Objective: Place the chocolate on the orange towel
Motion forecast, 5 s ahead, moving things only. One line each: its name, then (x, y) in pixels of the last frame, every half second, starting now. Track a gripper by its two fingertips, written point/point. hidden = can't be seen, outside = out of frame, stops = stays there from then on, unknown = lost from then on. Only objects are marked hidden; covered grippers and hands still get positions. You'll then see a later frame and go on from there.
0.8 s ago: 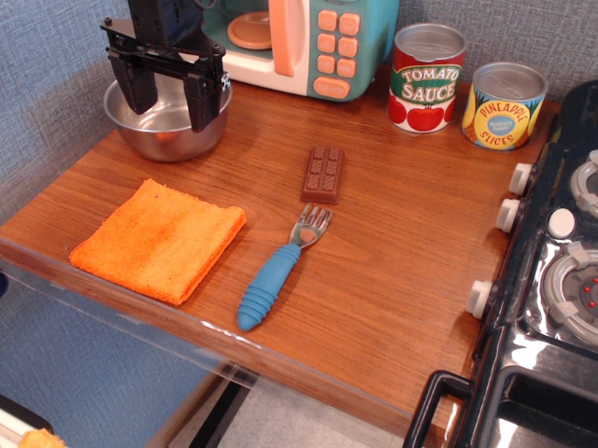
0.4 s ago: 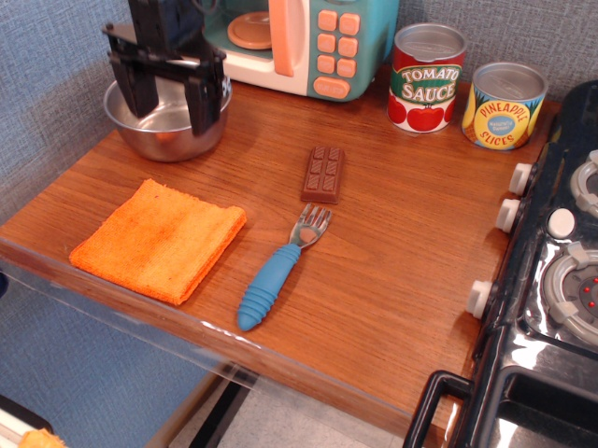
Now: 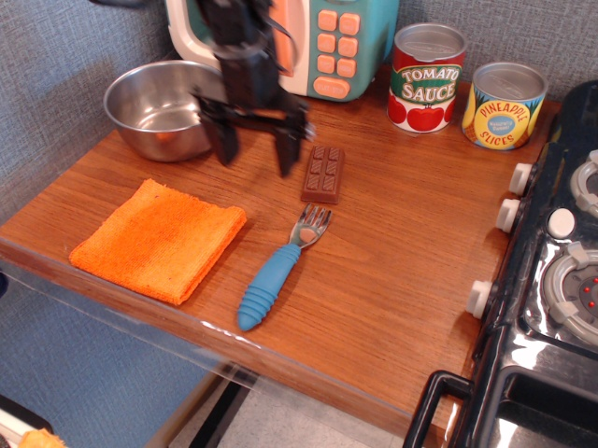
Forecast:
brown chocolate bar: (323, 175) (323, 175) (320, 173) (318, 165) (345, 143) (343, 198) (336, 269) (342, 263) (239, 220) (167, 206) (161, 226)
black robot gripper: (227, 163)/(286, 175) (269, 167)/(329, 176) (291, 171)/(347, 179) (292, 171)/(339, 179) (320, 146)/(367, 157) (316, 200)/(362, 219) (307, 268)/(351, 294) (314, 260)/(358, 286) (215, 218)/(256, 241) (143, 205)/(185, 226) (128, 201)/(180, 225)

